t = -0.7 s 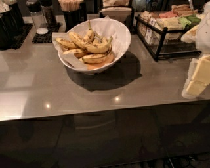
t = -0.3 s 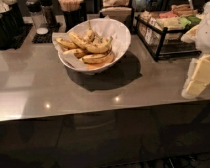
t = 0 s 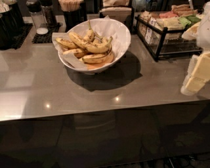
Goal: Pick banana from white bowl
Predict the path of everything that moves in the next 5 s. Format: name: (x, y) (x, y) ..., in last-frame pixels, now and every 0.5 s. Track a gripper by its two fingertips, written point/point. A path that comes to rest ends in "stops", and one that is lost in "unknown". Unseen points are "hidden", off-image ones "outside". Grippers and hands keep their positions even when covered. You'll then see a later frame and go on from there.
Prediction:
robot gripper: (185, 92)/(183, 36) (170, 71)/(169, 24) (153, 52)/(152, 13) (136, 43)/(136, 9) (125, 41)/(126, 9) (118, 41)/(121, 10) (111, 41)/(115, 11) (107, 42)/(111, 13) (103, 43)/(106, 16) (98, 48)/(101, 23) (96, 53)/(99, 31)

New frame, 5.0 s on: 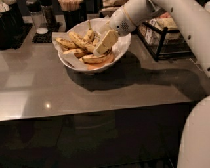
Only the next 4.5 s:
spotted yellow banana: (90, 45) (90, 45) (90, 45) (90, 45) (89, 44) (89, 44) (89, 42) (90, 39) (95, 37) (103, 38)
robot gripper: (96, 53)/(99, 31) (94, 50)/(98, 29) (93, 47)/(96, 27) (92, 48)/(95, 31) (90, 50)/(95, 35) (89, 51)/(93, 38) (90, 49)/(94, 38) (93, 45)/(95, 34) (99, 44)/(101, 33) (108, 46)/(110, 35)

